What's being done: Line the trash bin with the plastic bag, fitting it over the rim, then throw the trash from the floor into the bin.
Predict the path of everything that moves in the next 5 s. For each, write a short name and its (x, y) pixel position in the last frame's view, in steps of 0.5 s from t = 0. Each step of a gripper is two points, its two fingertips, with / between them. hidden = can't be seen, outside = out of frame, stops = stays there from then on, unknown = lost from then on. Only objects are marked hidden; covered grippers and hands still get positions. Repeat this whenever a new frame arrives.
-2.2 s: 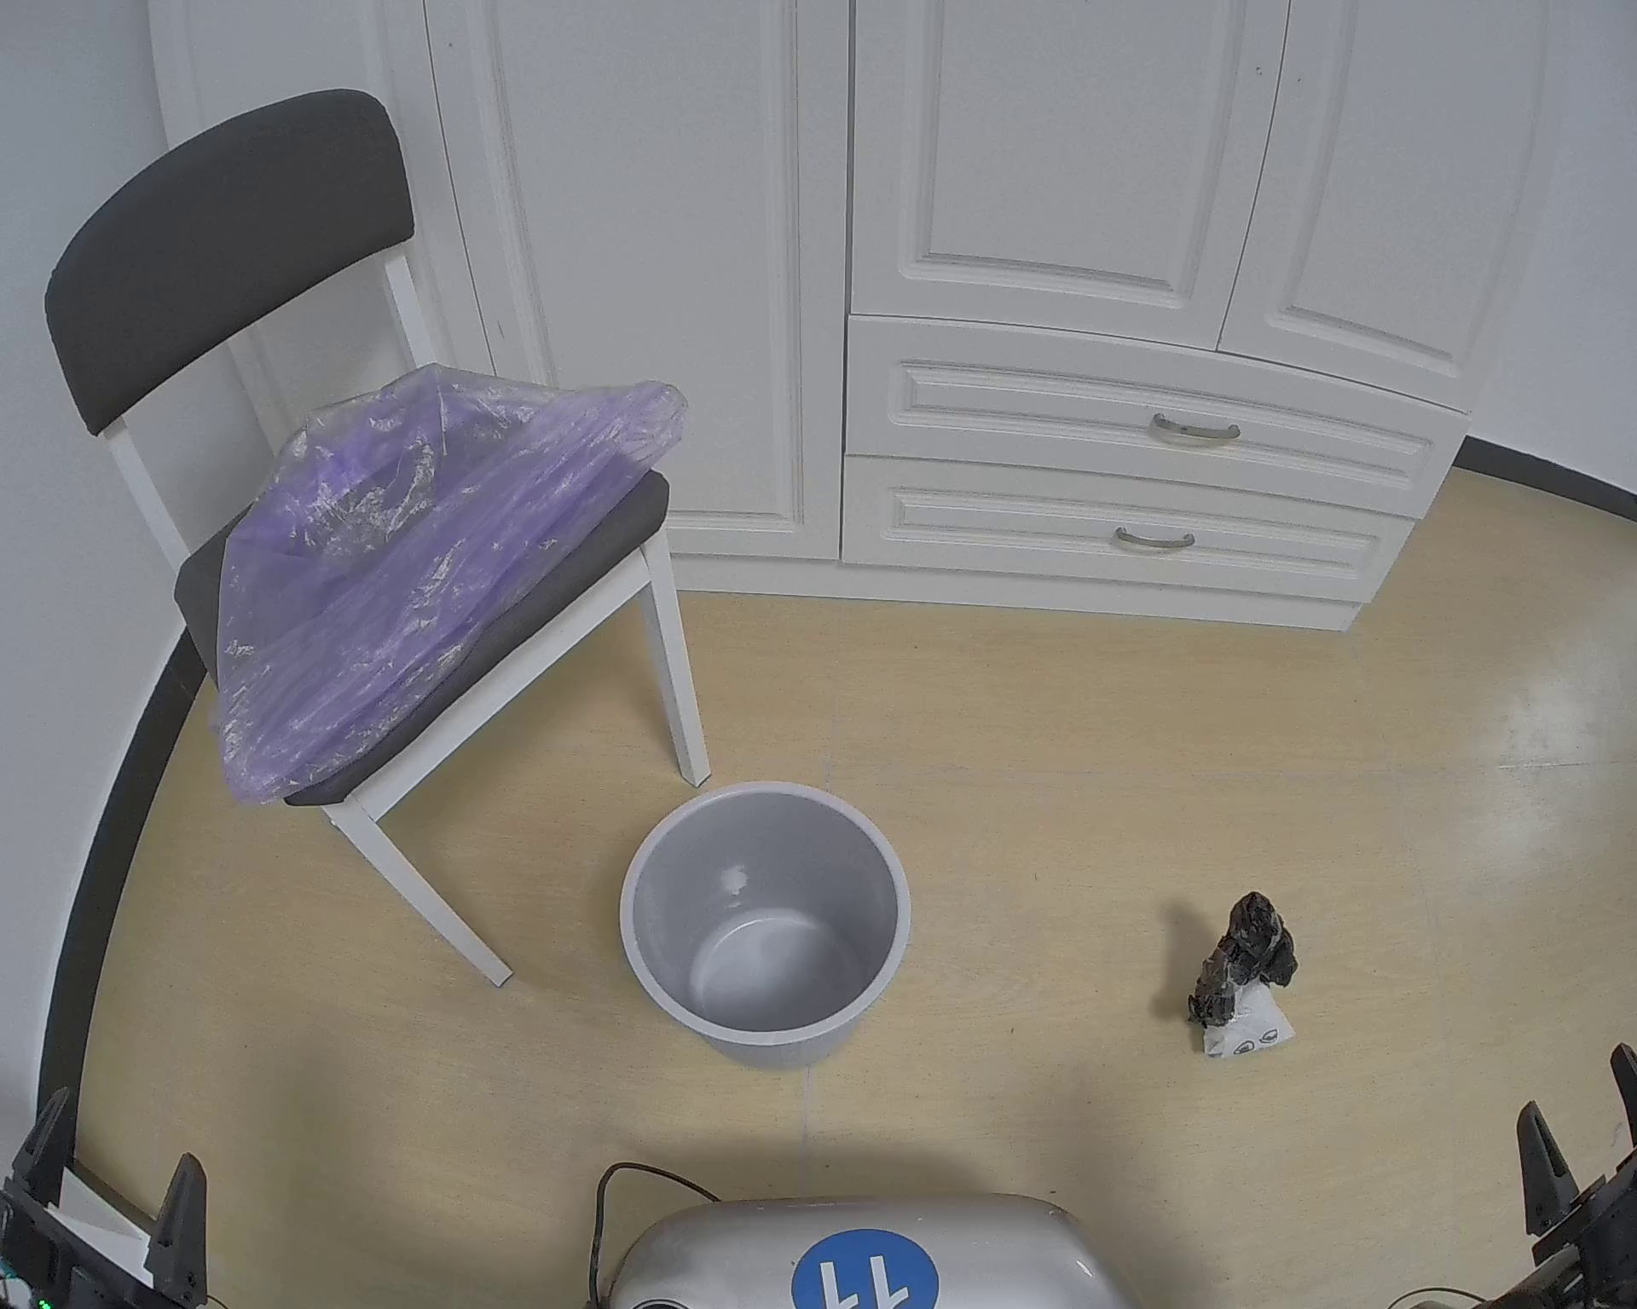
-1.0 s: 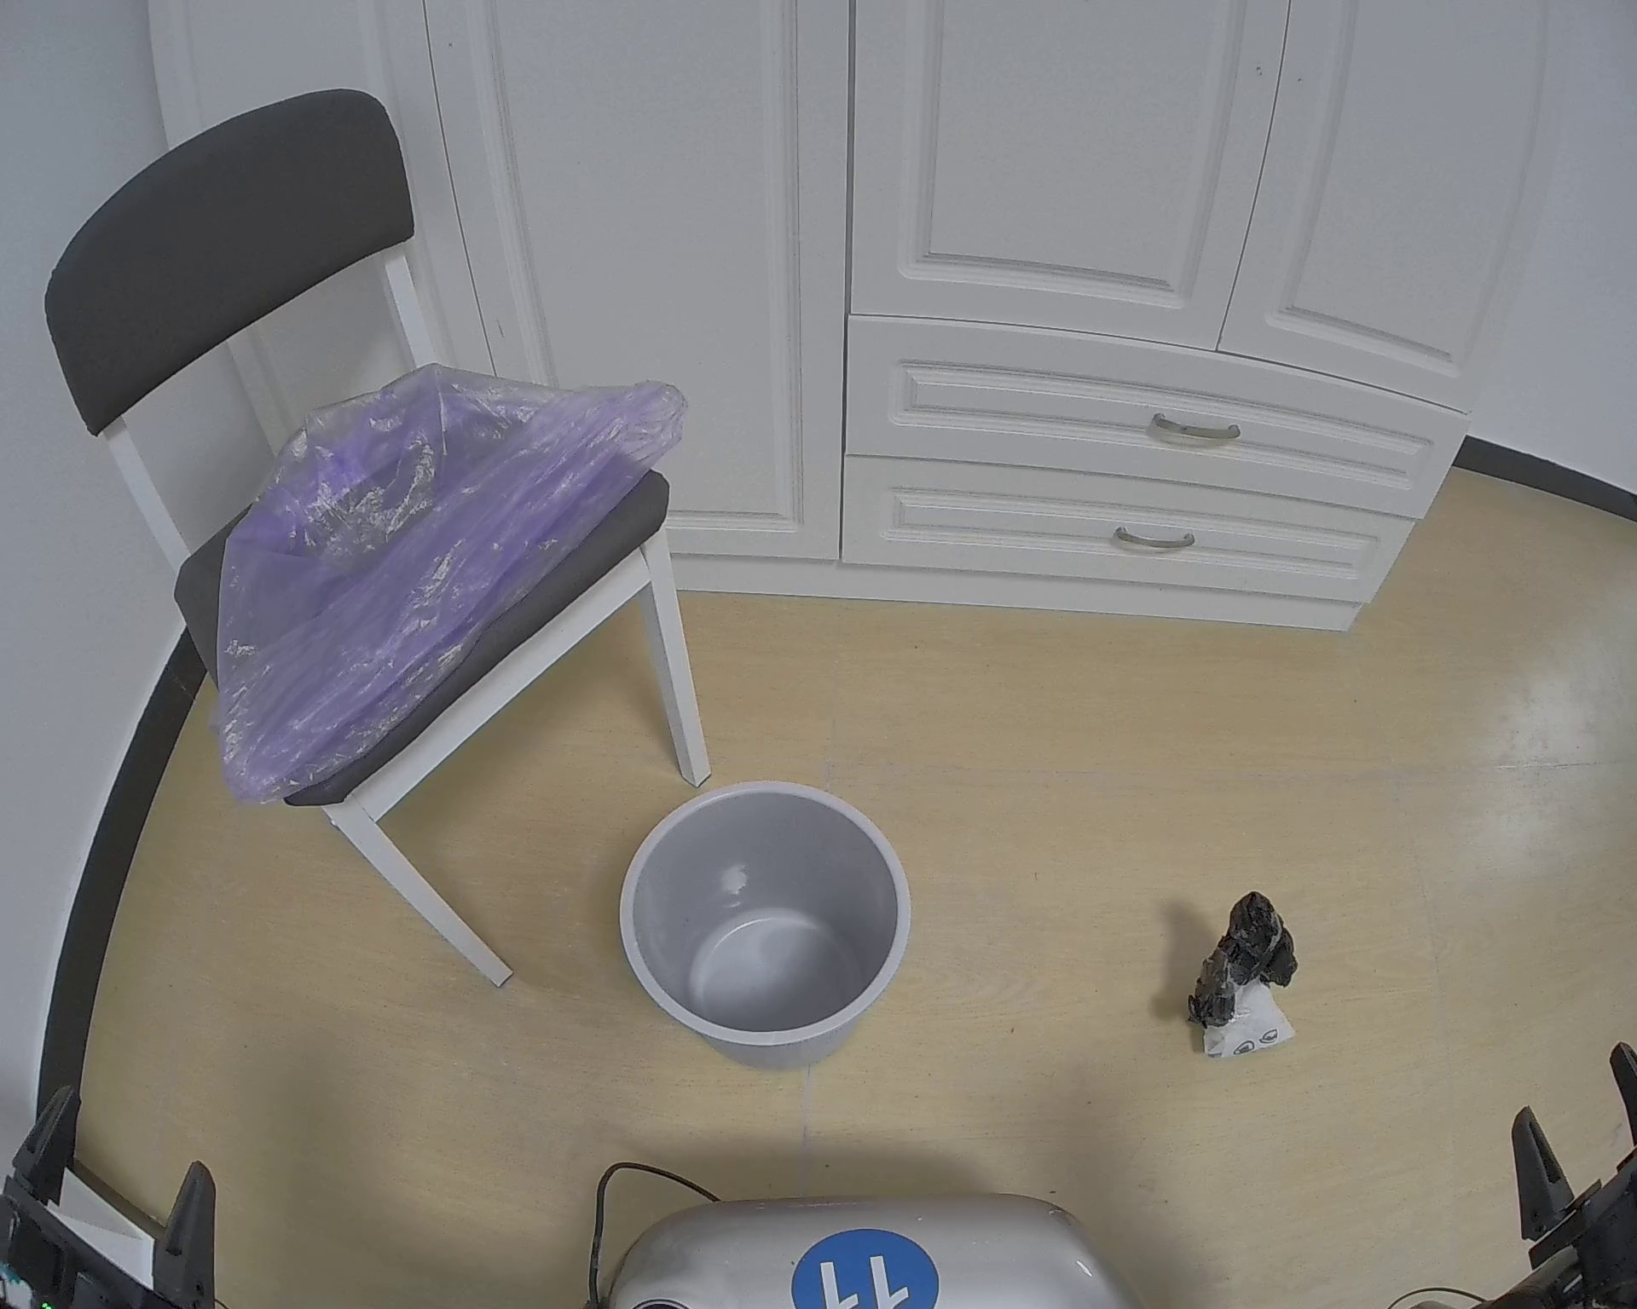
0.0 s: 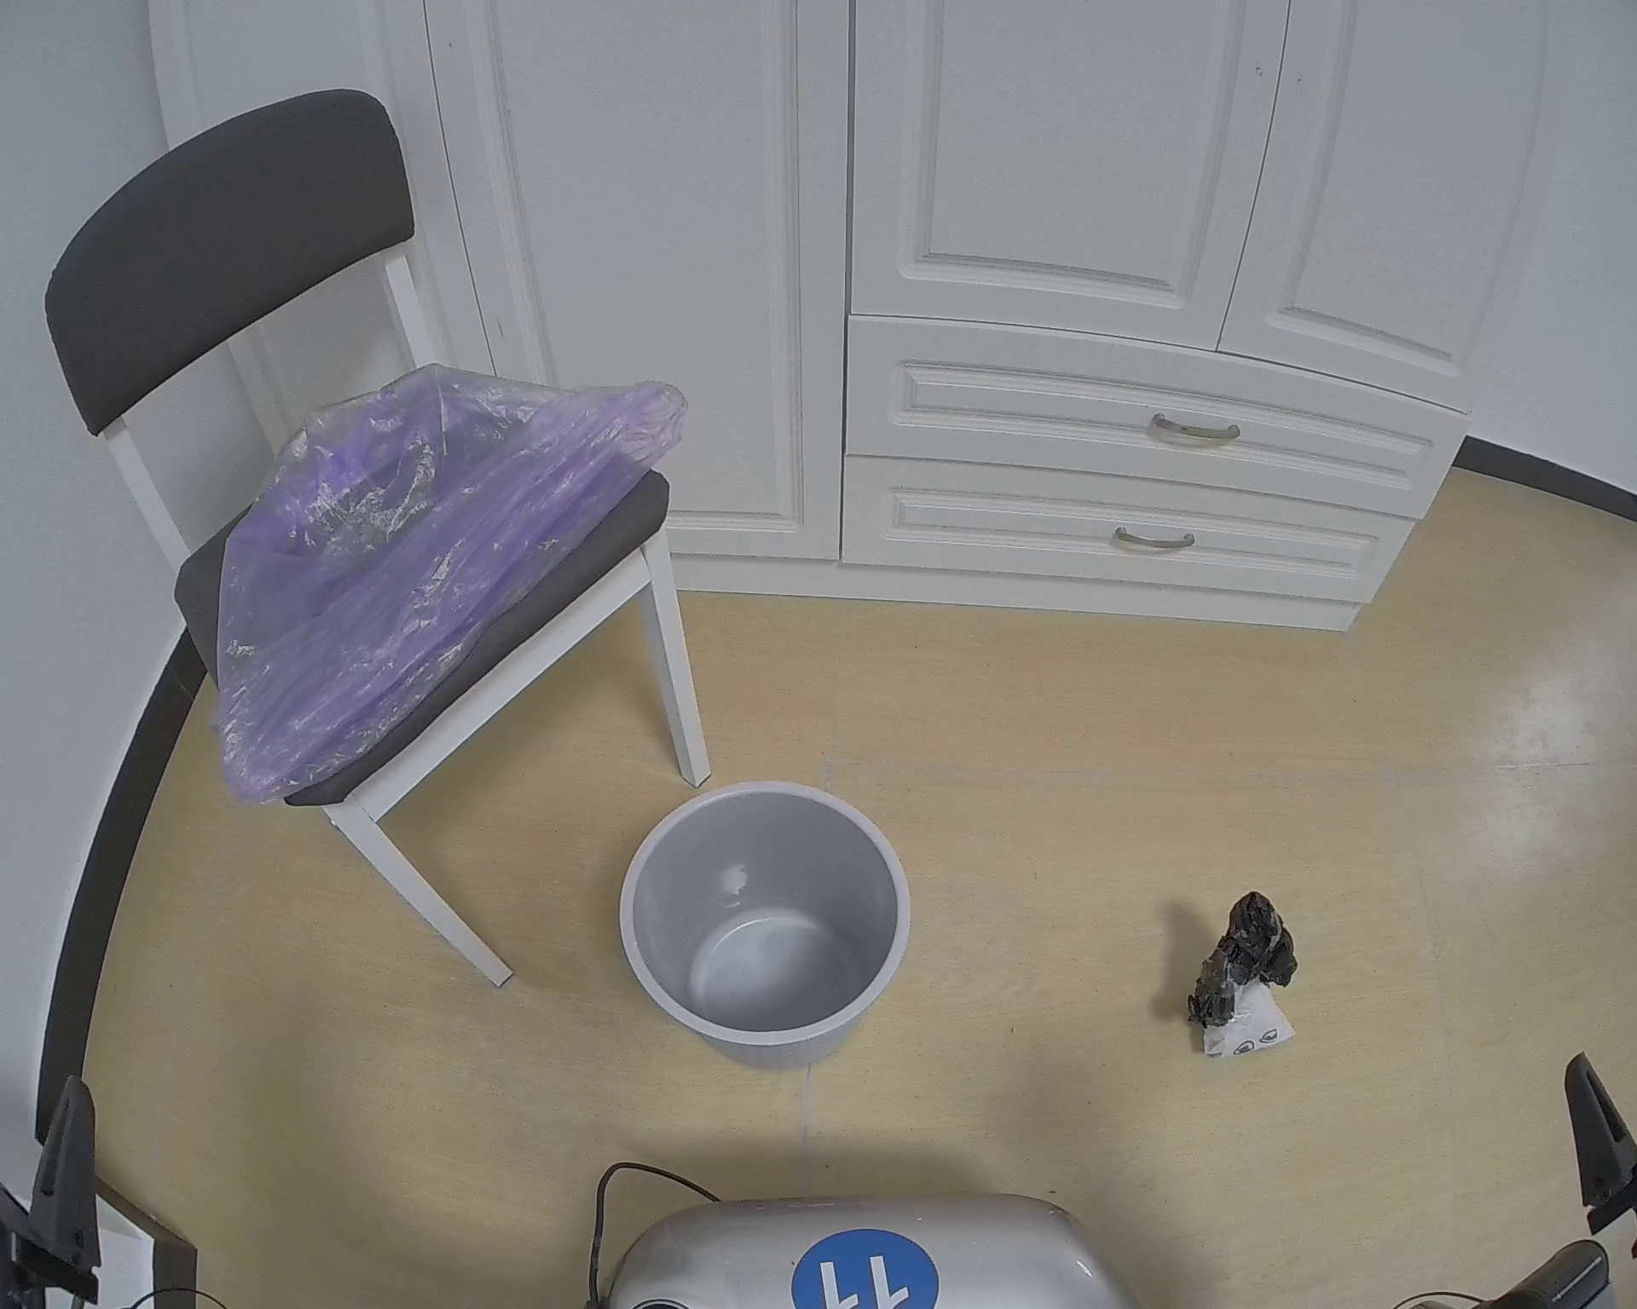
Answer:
purple plastic bag: (417, 547) (417, 547) (417, 547) (417, 547) (417, 547) (417, 547) (417, 544) (425, 530) (431, 522) stops
robot's left gripper: outside/(77, 1080) (51, 905)/(166, 966) (80, 759)/(198, 790) (126, 710)/(247, 756) (202, 660)/(317, 734) (229, 674)/(339, 749) (208, 664)/(312, 735) (215, 571)/(320, 646) (227, 599)/(331, 675) (214, 622)/(313, 698) (209, 597)/(308, 667)
robot's right gripper: (1578, 1059)/outside (1519, 853)/(1598, 781) (1444, 606)/(1530, 584) (1378, 733)/(1483, 699) (1438, 703)/(1522, 669) (1459, 700)/(1540, 666) (1465, 699)/(1544, 665) (1476, 688)/(1553, 656) (1493, 678)/(1567, 647) stops

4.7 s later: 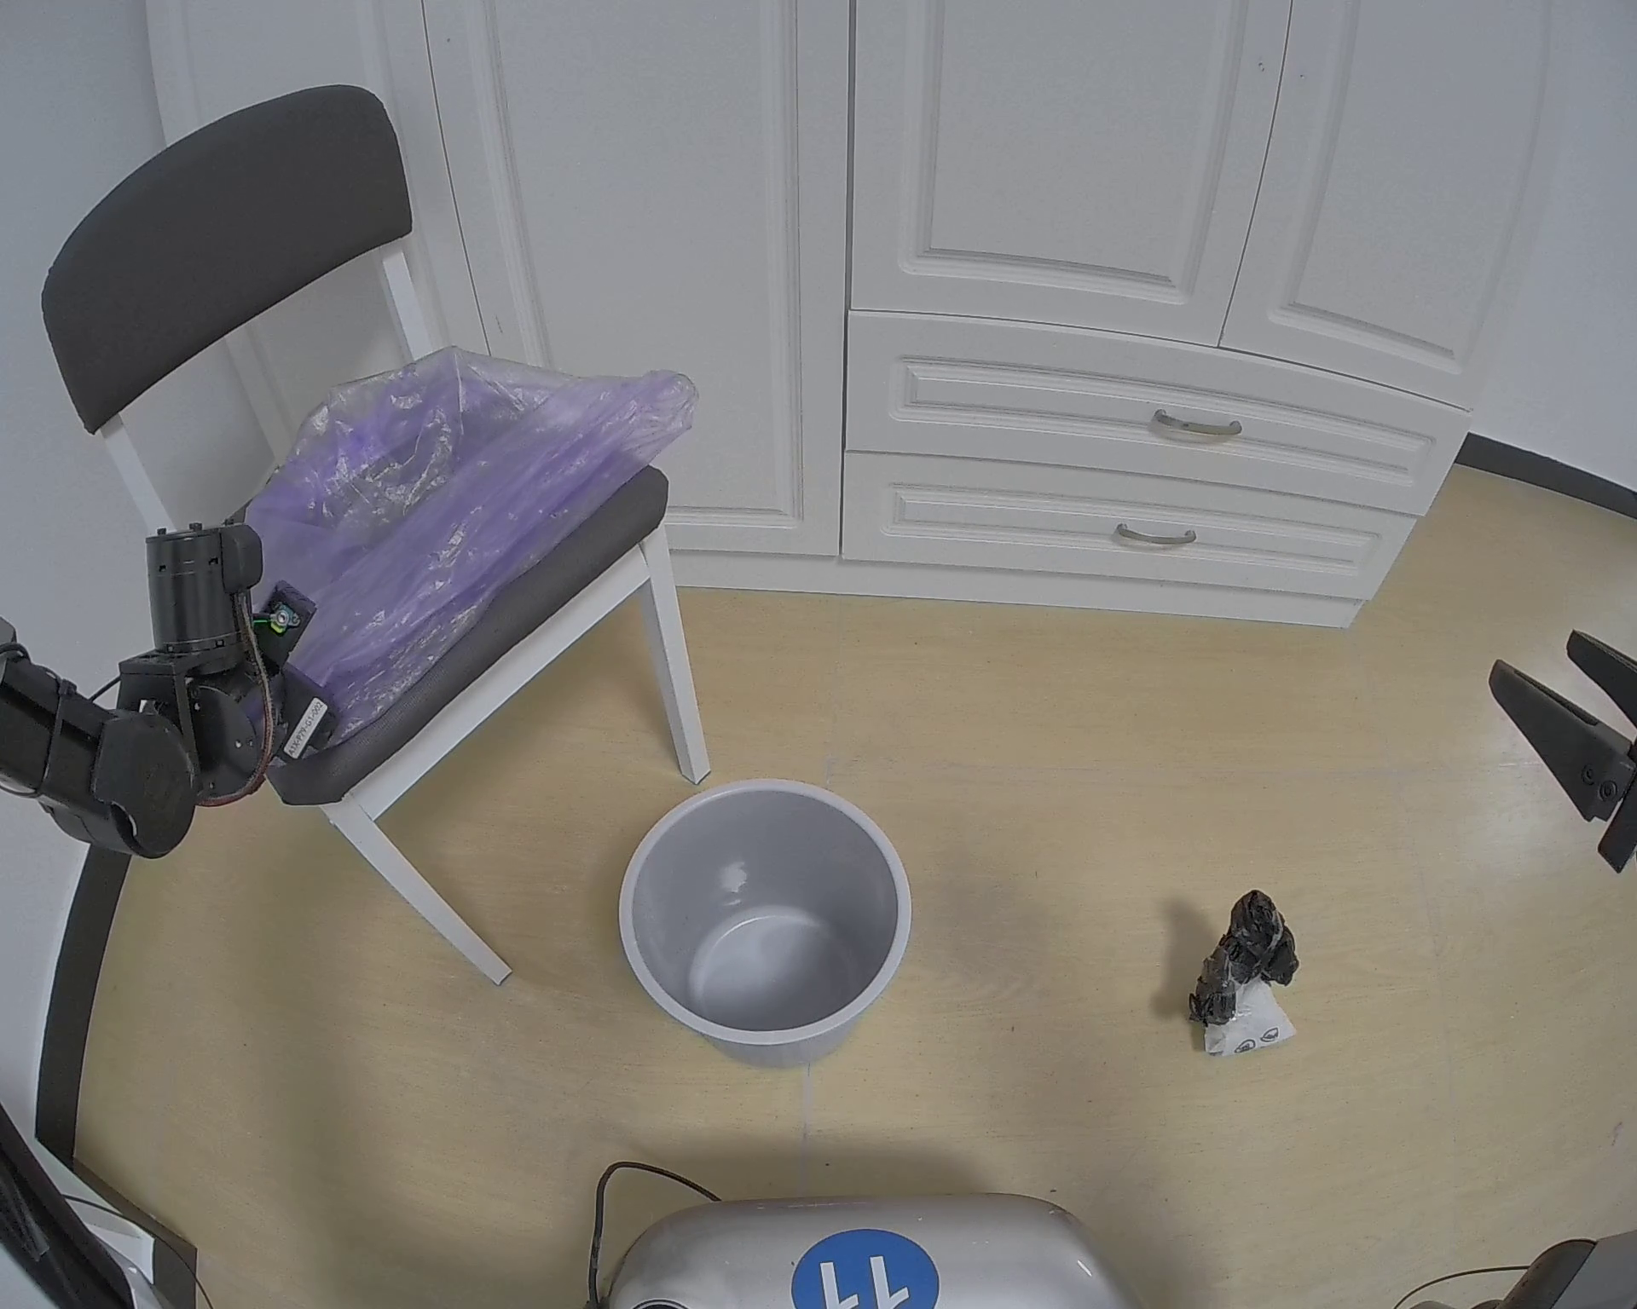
purple plastic bag: (432, 519) (440, 506) (440, 501) (445, 522) (491, 542) (552, 606) (578, 639) (529, 739) (519, 757) (503, 725) (493, 721)
robot's left gripper: (216, 619)/(314, 694) (208, 594)/(307, 663) (263, 619)/(269, 622) (307, 615)/(313, 619) (366, 582)/(374, 583) (415, 534)/(424, 534) (407, 506)/(416, 506) (386, 440)/(395, 439) (369, 427)/(376, 426) (238, 412)/(240, 413) (176, 360)/(175, 360)
robot's right gripper: (1501, 673)/(1573, 643) (1502, 672)/(1573, 642) (1502, 668)/(1572, 636) (1447, 681)/(1530, 648) (1325, 722)/(1430, 674) (1171, 861)/(1300, 781) (1057, 916)/(1205, 847) (899, 939)/(1053, 904) (834, 954)/(972, 951) (844, 905)/(971, 919) (834, 915)/(953, 927)

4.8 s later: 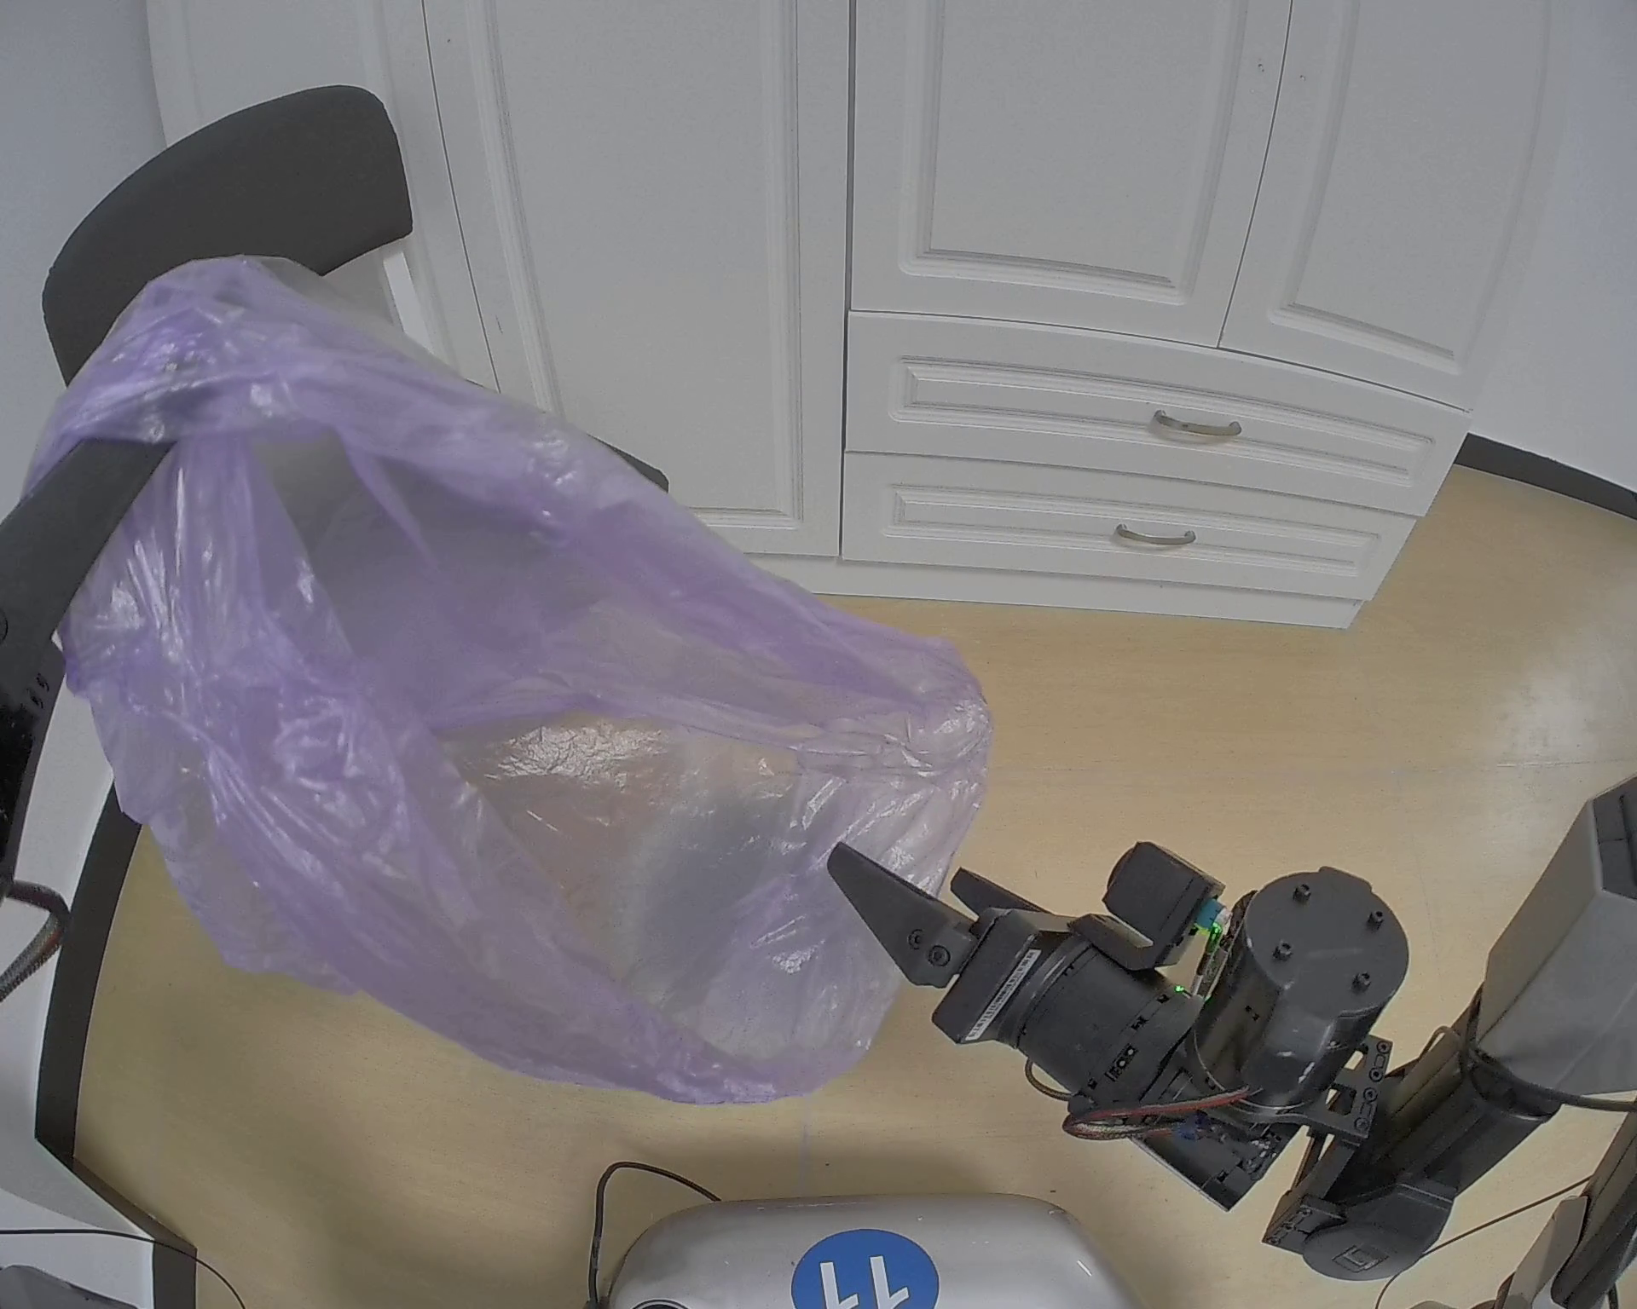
purple plastic bag: (494, 706) (493, 744) (492, 782) (496, 803) (509, 799) (565, 821) (771, 931) (869, 937) (867, 865) (864, 793) (799, 805)
robot's left gripper: (192, 372)/(192, 372) (174, 378)/(171, 379) (197, 415)/(194, 417) (198, 417)/(195, 419) (198, 425)/(195, 428) (229, 464)/(227, 468) (482, 874)/(490, 885) (531, 836)/(539, 842) (487, 738)/(495, 742) (453, 683)/(461, 684) (432, 649)/(439, 651)
robot's right gripper: (842, 859)/(959, 881) (829, 927)/(949, 938) (825, 941)/(946, 947) (833, 966)/(937, 967) (887, 965)/(894, 965) (943, 936)/(951, 934) (1087, 839)/(1095, 836) (1143, 833)/(1150, 829) (1187, 727)/(1195, 723) (1222, 823)/(1229, 818) (1133, 828)/(1140, 824)

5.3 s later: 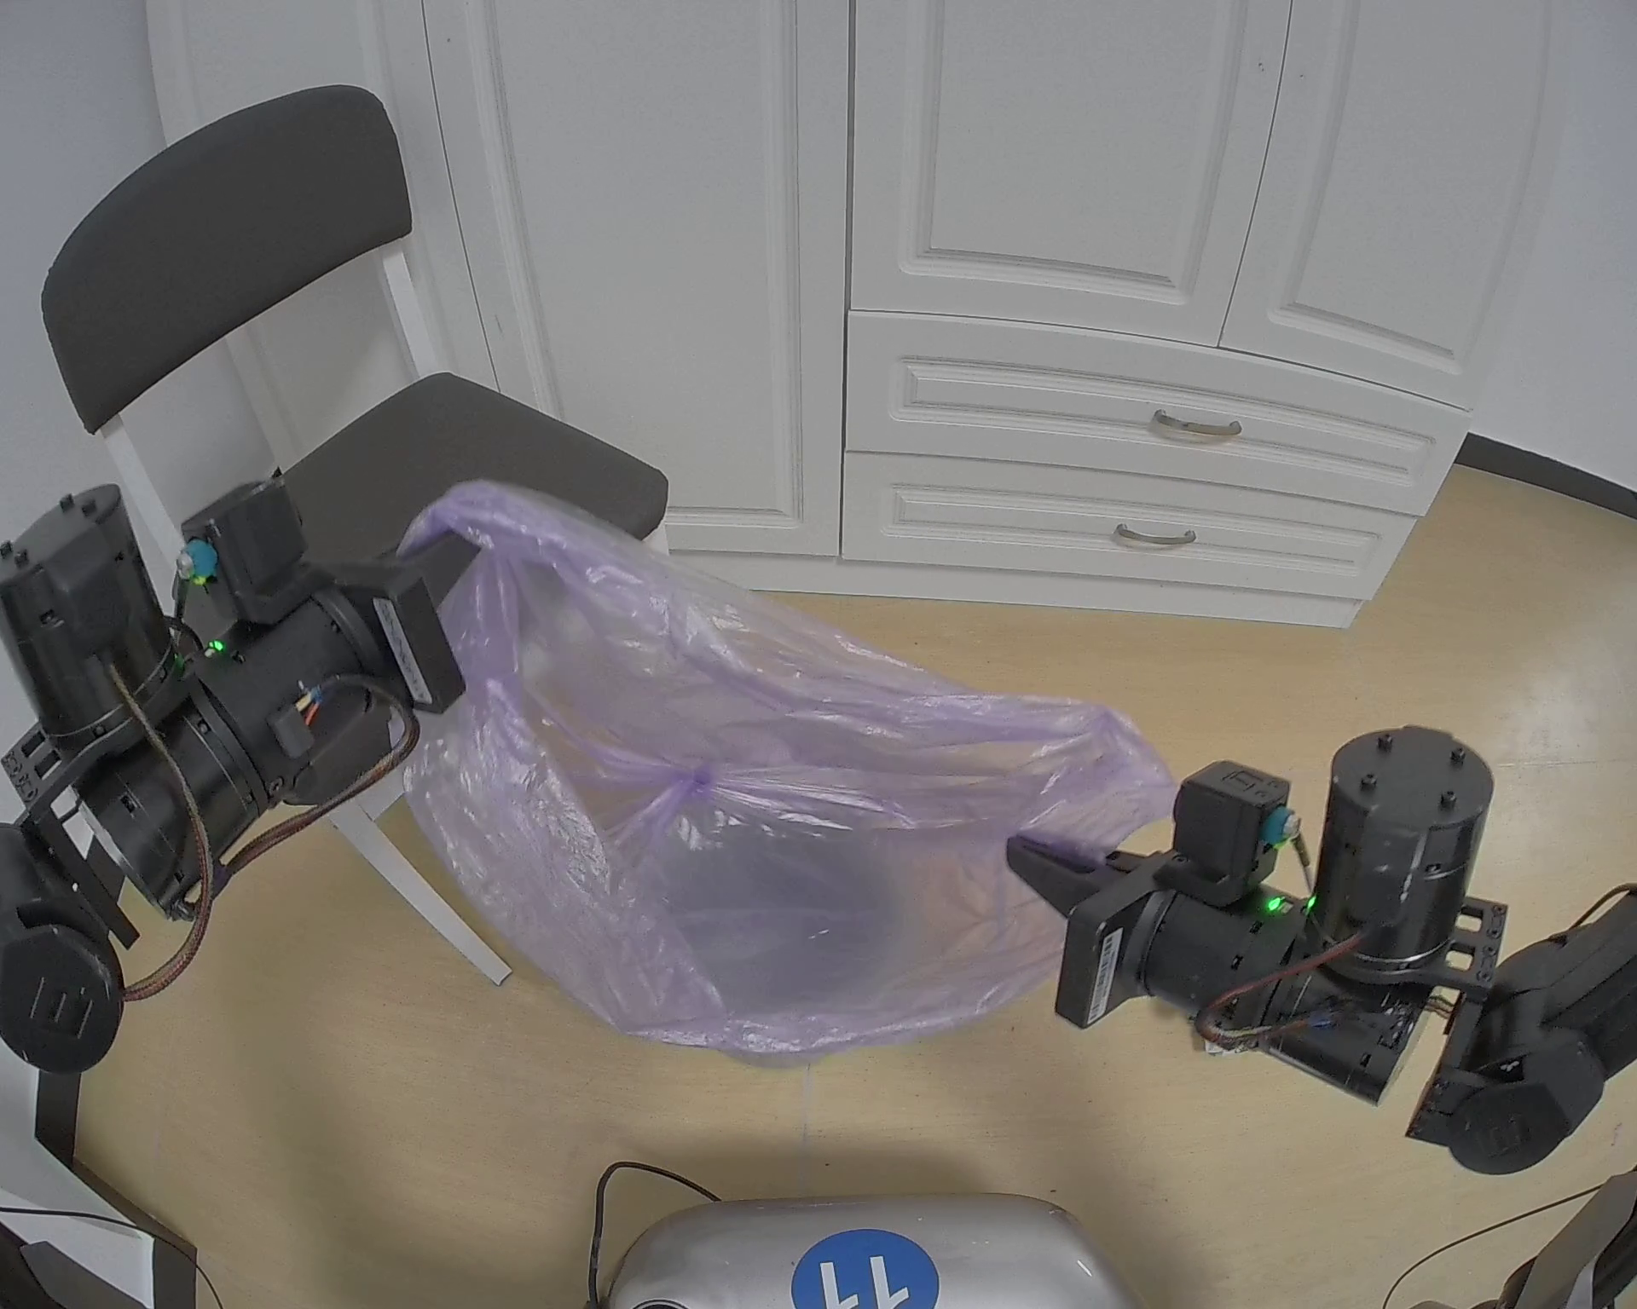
purple plastic bag: (747, 798) (665, 775) (606, 749) (576, 709) (565, 681) (563, 682) (621, 717) (717, 774) (813, 844) (854, 882) (851, 848)
robot's left gripper: (470, 523)/(478, 523) (469, 388)/(478, 386) (422, 324)/(430, 320) (387, 294)/(394, 290) (381, 291)/(388, 287) (384, 294)/(391, 290) (382, 293)/(390, 288) (461, 396)/(470, 394) (578, 617)/(588, 619) (529, 707)/(537, 710) (474, 734)/(481, 736)
robot's right gripper: (1014, 853)/(1022, 849) (870, 963)/(877, 960) (760, 1124)/(880, 1051) (738, 1066)/(861, 1013) (721, 1015)/(850, 975) (708, 972)/(841, 942) (781, 970)/(788, 968) (903, 918)/(910, 914) (1059, 887)/(1065, 883) (1175, 818)/(1182, 815) (1198, 825)/(1205, 822)

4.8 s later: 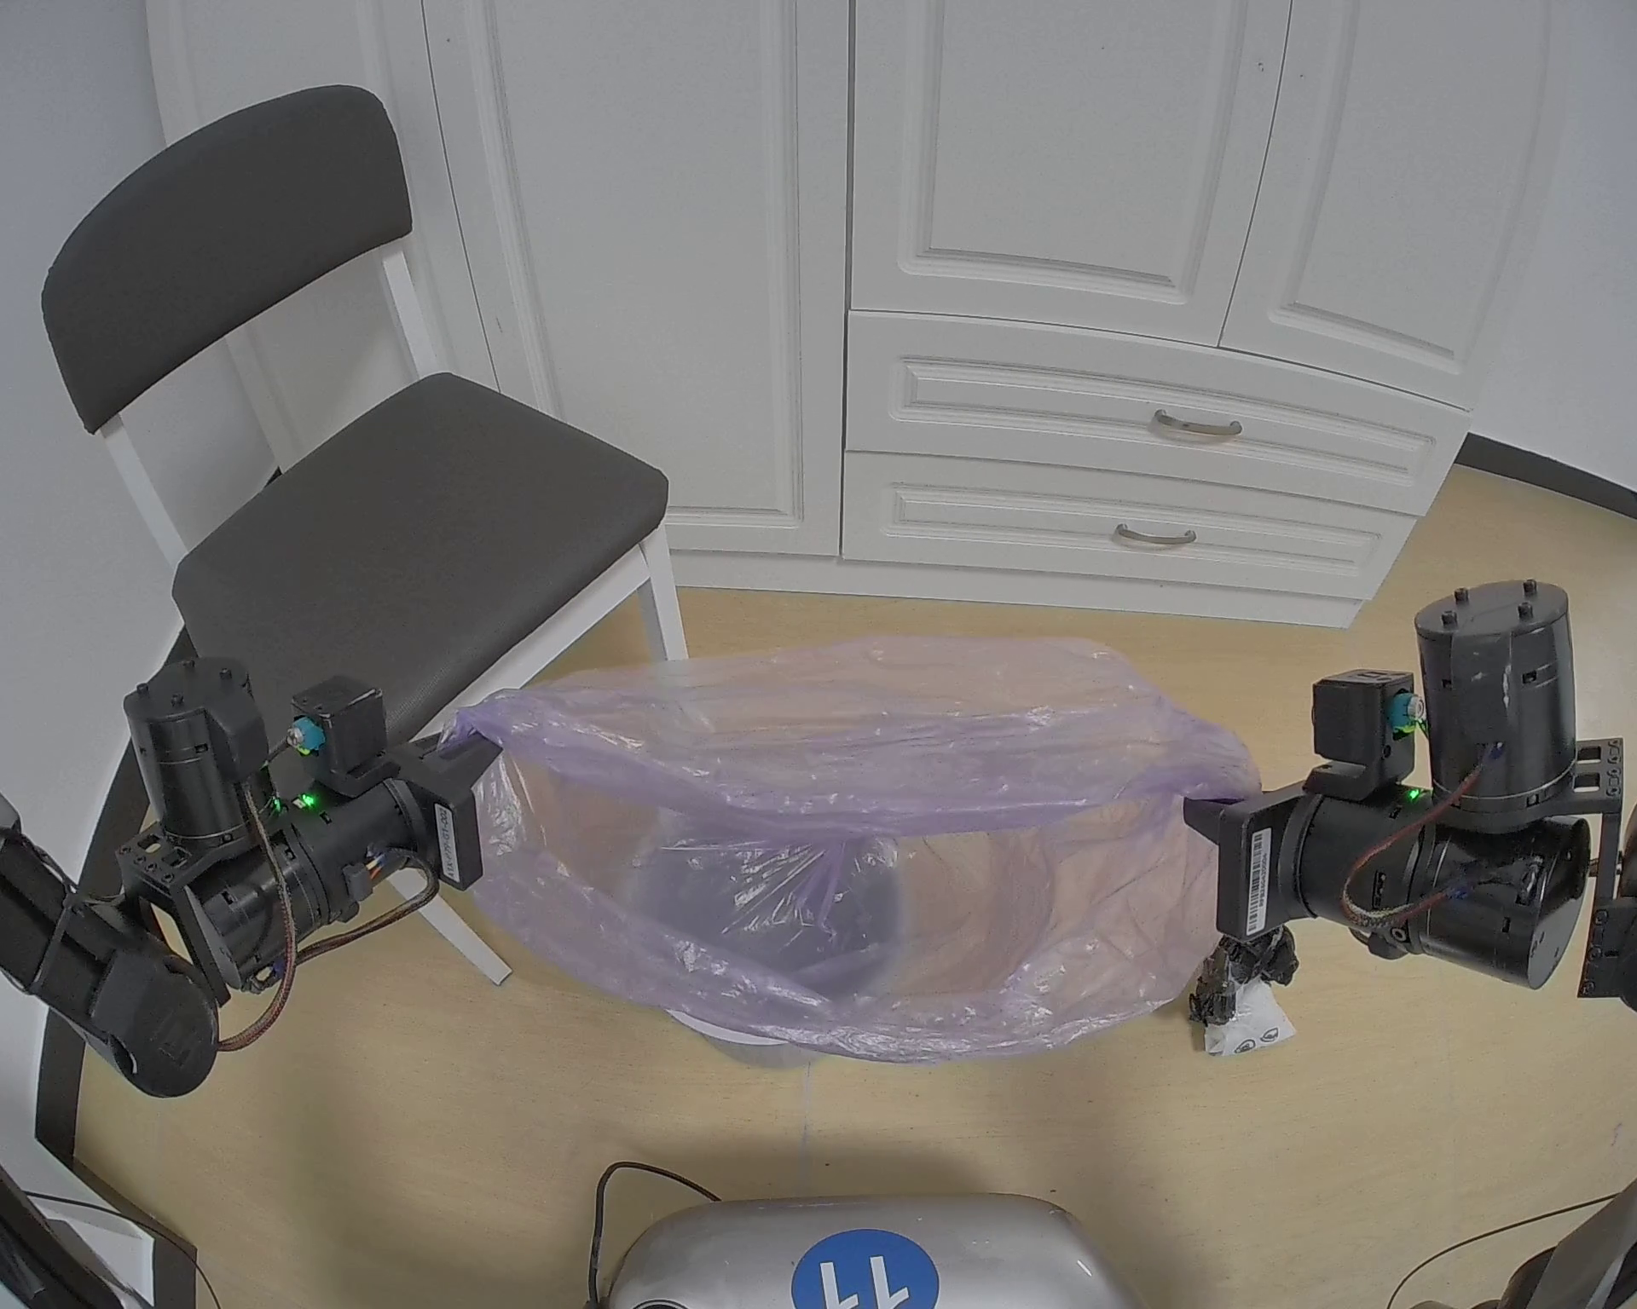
purple plastic bag: (849, 844) (852, 854) (856, 865) (863, 871) (873, 906) (883, 941) (826, 936) (814, 938) (817, 938) (798, 922) (776, 901)
robot's left gripper: (490, 731)/(497, 734) (466, 730)/(473, 732) (465, 727)/(471, 730) (518, 682)/(526, 685) (649, 716)/(658, 720) (763, 803)/(773, 808) (793, 793)/(802, 797) (788, 795)/(796, 798) (785, 791)/(793, 794) (758, 758)/(767, 760) (741, 735)/(749, 737)
robot's right gripper: (1191, 808)/(1199, 806) (1226, 856)/(1233, 852) (1230, 847)/(1237, 843) (1204, 806)/(1212, 803) (1136, 812)/(1144, 808) (1065, 872)/(1073, 867) (920, 876)/(929, 873) (899, 874)/(908, 871) (904, 872)/(913, 869) (886, 871)/(895, 868) (840, 858)/(848, 857)

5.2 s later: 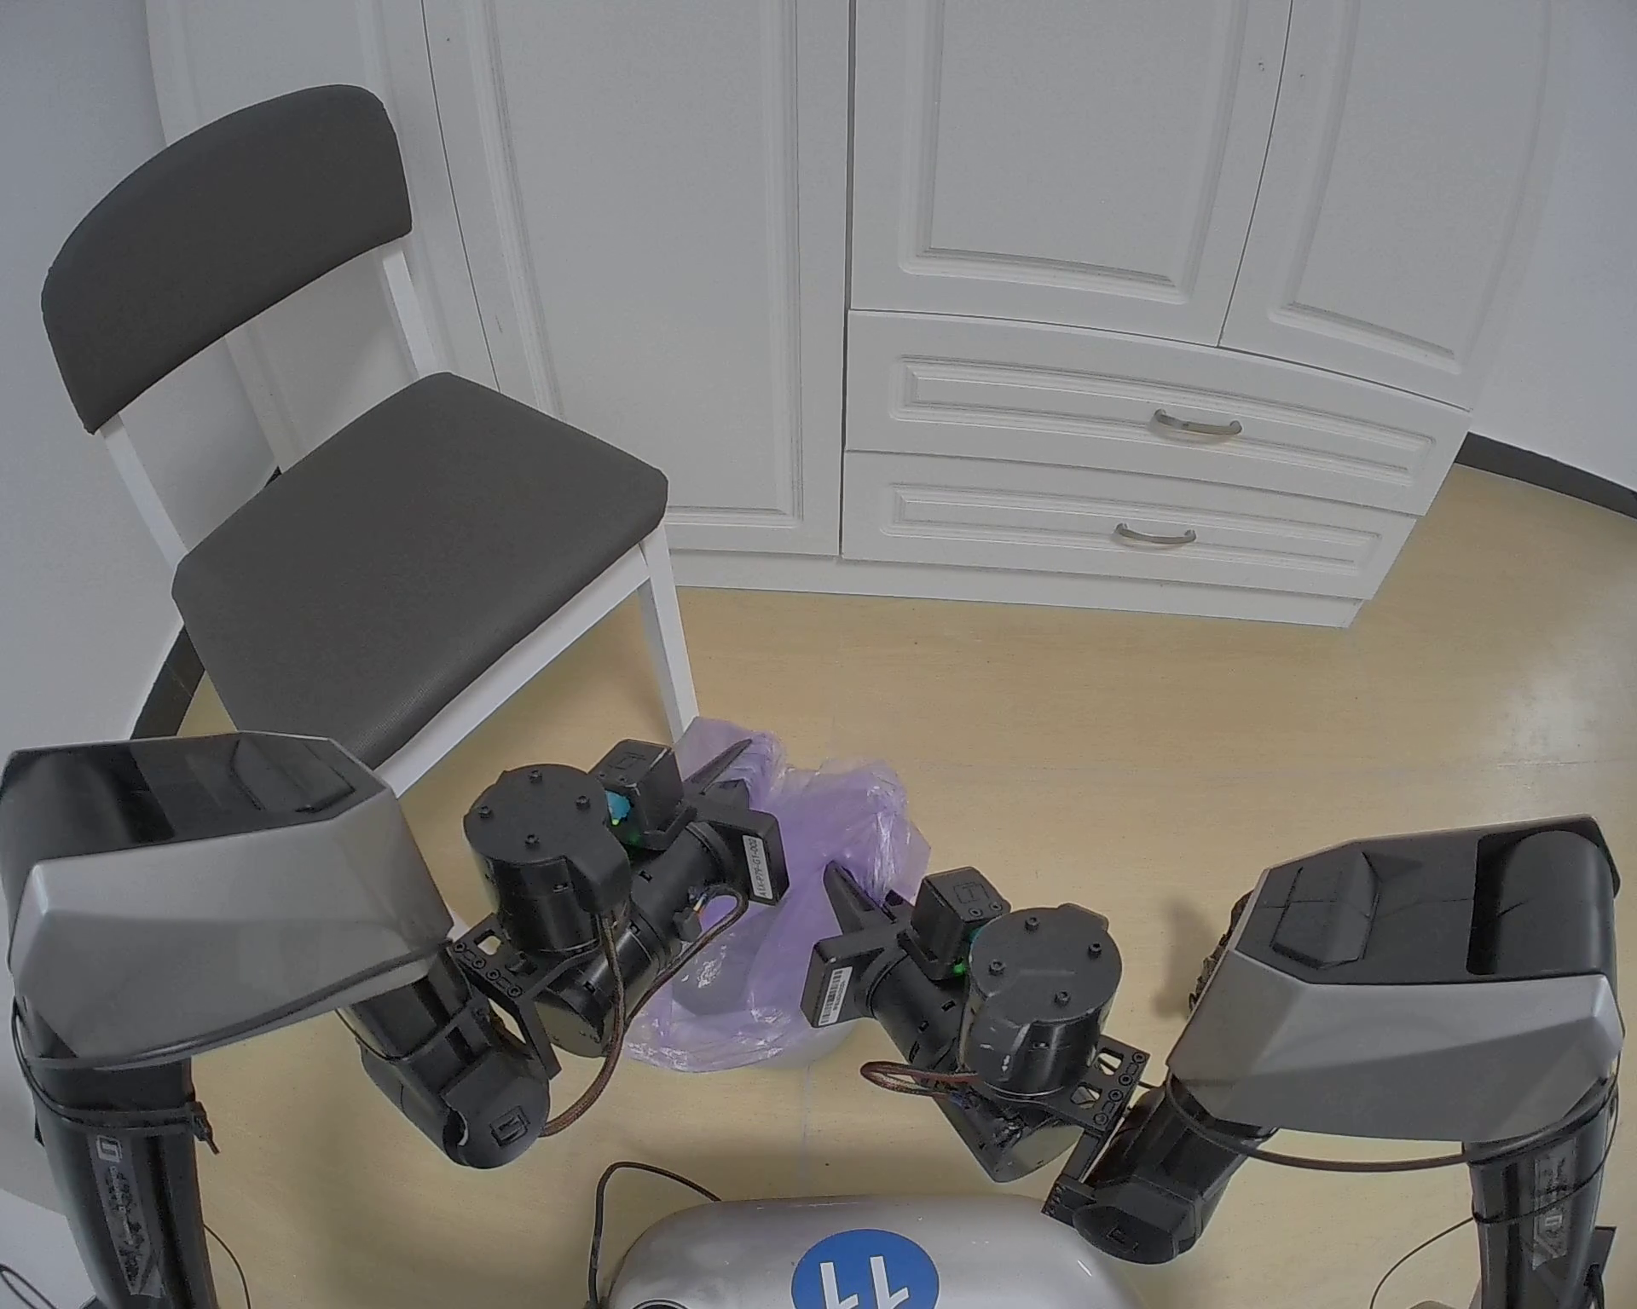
purple plastic bag: (770, 897) (778, 915) (767, 915) (754, 928) (770, 920) (809, 923) (831, 938) (817, 951) (804, 964) (795, 968) (790, 967)
robot's left gripper: (747, 751)/(755, 752) (772, 790)/(780, 791) (744, 771)/(751, 772) (699, 784)/(706, 784) (725, 793)/(732, 793) (730, 794)/(737, 793) (677, 811)/(684, 810) (611, 866)/(618, 867) (522, 889)/(528, 892) (498, 902)/(504, 905) (527, 902)/(533, 905)
robot's right gripper: (834, 869)/(841, 868) (831, 880)/(838, 879) (799, 882)/(805, 882) (755, 924)/(761, 925) (818, 870)/(823, 870) (947, 829)/(952, 829) (1025, 886)/(1030, 885) (1040, 926)/(1045, 924) (1083, 931)/(1089, 928) (1101, 944)/(1106, 941) (1054, 935)/(1060, 932)

